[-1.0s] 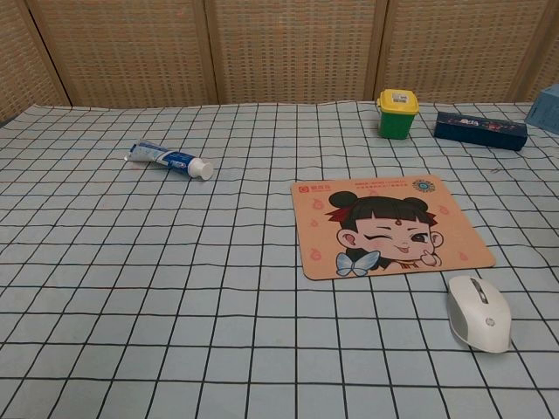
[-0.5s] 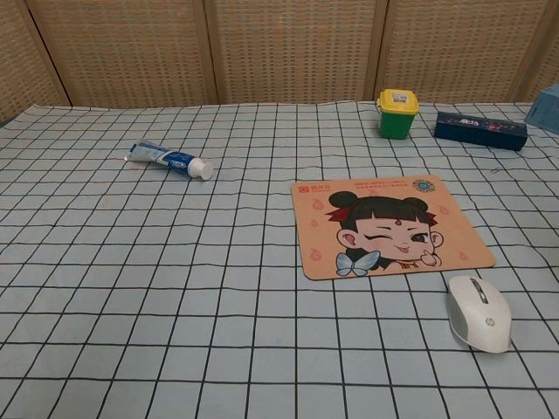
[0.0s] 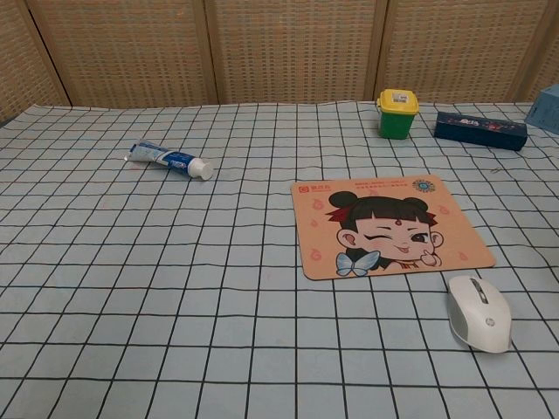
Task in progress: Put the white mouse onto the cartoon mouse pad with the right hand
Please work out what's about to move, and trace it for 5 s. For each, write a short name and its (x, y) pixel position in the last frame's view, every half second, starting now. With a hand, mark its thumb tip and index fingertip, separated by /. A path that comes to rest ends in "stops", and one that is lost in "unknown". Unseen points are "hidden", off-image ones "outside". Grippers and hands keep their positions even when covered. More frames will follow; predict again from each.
white computer mouse: (480, 314) (480, 314) (480, 314) (480, 314) (480, 314) (481, 315) (489, 319) (480, 298) (469, 264) (407, 227) (379, 204)
five-fingered robot hand: outside (557, 243)/(527, 184) (555, 290)/(486, 231) (541, 334)/(447, 281) (535, 339)/(439, 292) (527, 346)/(438, 303) (526, 349)/(463, 319) (512, 332)/(456, 299) (500, 297)/(446, 265) (434, 254)/(384, 229) (403, 226)/(357, 207)

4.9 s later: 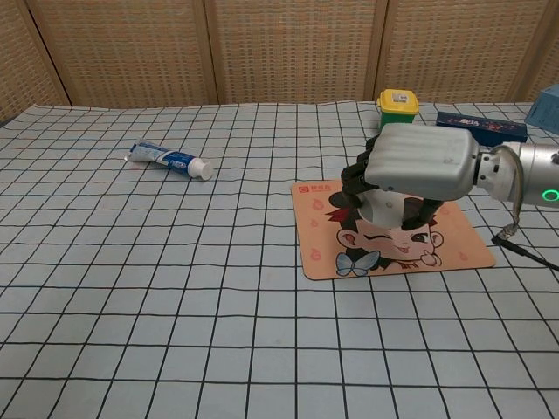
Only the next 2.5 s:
white computer mouse: (379, 203) (377, 208) (378, 212) (381, 216) stops
five-fingered robot hand: (404, 226)/(357, 205) (401, 227)/(354, 212) (403, 228)/(355, 216) (410, 229)/(358, 219) (423, 225)/(355, 209) (454, 203)/(382, 176)

